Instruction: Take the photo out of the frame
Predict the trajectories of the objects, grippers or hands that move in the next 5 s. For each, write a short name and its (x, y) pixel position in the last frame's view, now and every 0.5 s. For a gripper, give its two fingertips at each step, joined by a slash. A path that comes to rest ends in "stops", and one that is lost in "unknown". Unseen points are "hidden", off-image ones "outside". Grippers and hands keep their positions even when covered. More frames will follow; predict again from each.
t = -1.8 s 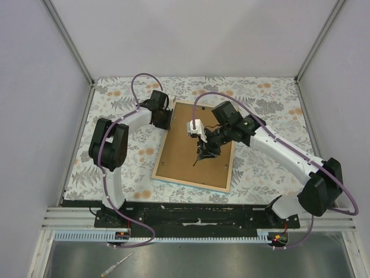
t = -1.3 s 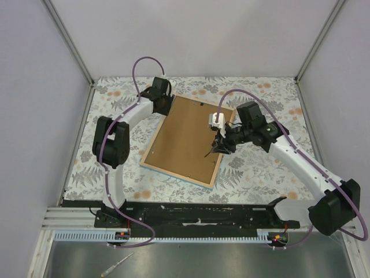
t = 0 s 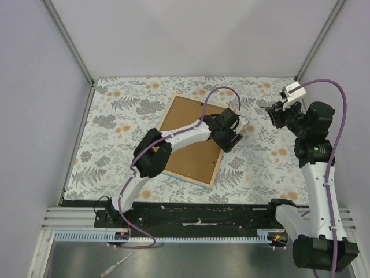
wooden picture frame with blue edge: (191, 139) (193, 140) (200, 142) stops
red-handled screwdriver: (272, 110) (270, 110) (267, 111) (266, 110) (260, 113) (245, 121) (214, 139) (191, 151) (185, 154) (179, 156) (175, 158)
robot's left gripper: (222, 142)/(230, 151) (225, 147)/(228, 150) (228, 159)/(230, 163) (221, 167)/(220, 174) (212, 147)/(213, 166) (162, 109)/(176, 119) (145, 123)/(160, 130) (141, 135)/(155, 140) (143, 137)/(155, 140) stops
robot's right gripper: (267, 107)/(272, 105) (265, 108)/(270, 105) (263, 109)/(268, 106) (263, 108)/(268, 105) (260, 109)/(265, 106) (241, 121)/(244, 117) (206, 151)/(206, 146) (182, 152)/(182, 147) (174, 153)/(175, 149) (171, 158)/(172, 154) (171, 163)/(172, 159)

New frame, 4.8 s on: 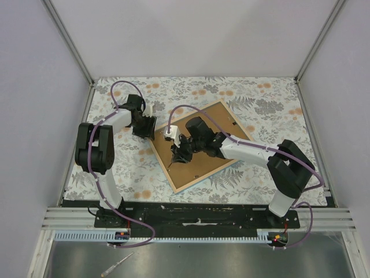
red-handled screwdriver: (176, 158) (175, 159) (175, 159) (175, 161) (173, 160) (172, 158) (178, 150) (216, 118) (266, 124) (269, 137) (271, 138)
robot's left gripper: (145, 137)/(154, 139) (146, 137)/(154, 139) (146, 137)/(154, 139) (146, 137)/(153, 139) (146, 137)/(153, 139) (146, 138)/(153, 139) (146, 138)/(153, 139) (145, 137)/(151, 138) (134, 137)/(141, 138) (130, 137)/(139, 138) (124, 123)/(140, 125)
robot's right gripper: (172, 161)/(172, 157) (171, 163)/(172, 158) (170, 163)/(170, 159) (172, 165)/(172, 161) (169, 165)/(169, 161) (168, 160)/(169, 155) (170, 156)/(171, 152) (215, 118)/(218, 115) (264, 126)/(268, 123) (266, 139)/(269, 137) (267, 137)/(270, 135)

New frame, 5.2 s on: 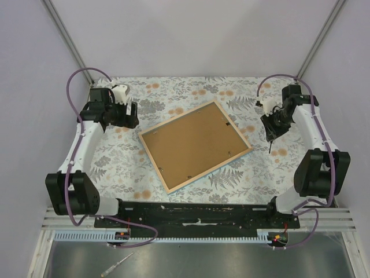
red-handled screwdriver: (271, 138) (276, 144) (276, 135) (278, 131) (283, 128) (284, 128) (284, 133) (283, 140) (281, 146) (277, 144) (273, 141)
robot's left gripper: (121, 119)/(138, 122) (118, 120)/(136, 124) (115, 128)/(133, 132) (107, 124)/(127, 130) (104, 127)/(125, 133) (104, 126)/(125, 132) (106, 126)/(127, 132) (108, 127)/(129, 134) (119, 130)/(137, 140) (140, 119)/(156, 133) (136, 117)/(153, 132)
robot's right gripper: (268, 140)/(271, 137) (272, 145)/(275, 143) (271, 136)/(274, 134) (274, 130)/(278, 128) (280, 129)/(284, 127) (280, 130)/(284, 127) (281, 130)/(284, 127) (280, 132)/(284, 130) (276, 147)/(280, 144) (274, 143)/(278, 141) (273, 137)/(276, 135)

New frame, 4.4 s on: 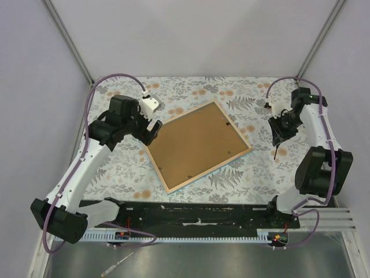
red-handled screwdriver: (277, 144) (274, 141) (270, 139) (268, 140) (268, 141) (266, 141) stops
robot's left gripper: (141, 121)/(156, 135) (136, 117)/(153, 131) (137, 122)/(153, 136) (138, 123)/(153, 137) (143, 127)/(158, 142) (148, 130)/(161, 146) (146, 131)/(160, 148) (141, 135)/(155, 152) (142, 139)/(155, 156) (142, 138)/(155, 156) (140, 140)/(153, 158)
robot's right gripper: (274, 144)/(277, 143) (273, 138)/(277, 137) (267, 139)/(270, 138) (262, 138)/(266, 137) (260, 139)/(264, 138) (258, 140)/(264, 138) (254, 139)/(267, 136) (256, 129)/(272, 125) (265, 146)/(283, 136) (263, 143)/(283, 134) (264, 142)/(284, 133)

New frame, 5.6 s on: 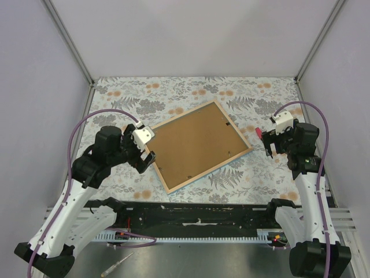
wooden picture frame with blue edge: (195, 145) (195, 145) (195, 145) (195, 145) (195, 145) (195, 145) (195, 145) (195, 145) (199, 144) (205, 143) (203, 139)
robot's left gripper: (141, 141)/(154, 159) (142, 142)/(155, 159) (146, 141)/(158, 158) (168, 143)/(175, 163) (190, 168)/(190, 189) (201, 169)/(201, 189) (204, 170)/(204, 186) (203, 173)/(204, 184) (204, 175)/(204, 175) (197, 175)/(197, 175) (198, 165)/(198, 165)
robot's right gripper: (264, 142)/(284, 134) (264, 142)/(284, 134) (264, 142)/(284, 134) (264, 143)/(283, 135) (265, 143)/(285, 135) (266, 142)/(287, 134) (266, 142)/(287, 135) (267, 141)/(288, 133) (266, 140)/(287, 133) (257, 149)/(274, 133) (249, 171)/(257, 149)

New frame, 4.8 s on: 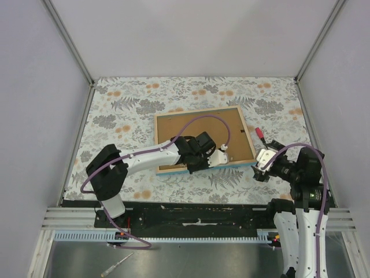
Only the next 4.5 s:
robot's left gripper: (198, 168)/(198, 168) (198, 164)/(198, 164) (201, 158)/(201, 158) (200, 158)/(200, 158) (200, 157)/(200, 157) (201, 156)/(201, 156) (199, 132)/(203, 152) (194, 130)/(196, 153) (192, 137)/(191, 160) (190, 135)/(190, 153)
robot's right gripper: (251, 164)/(262, 144) (249, 171)/(255, 150) (244, 167)/(247, 146) (241, 156)/(244, 139) (243, 151)/(243, 141) (243, 147)/(242, 142) (242, 148)/(242, 143) (239, 146)/(239, 141) (236, 144)/(236, 138) (235, 144)/(235, 139)

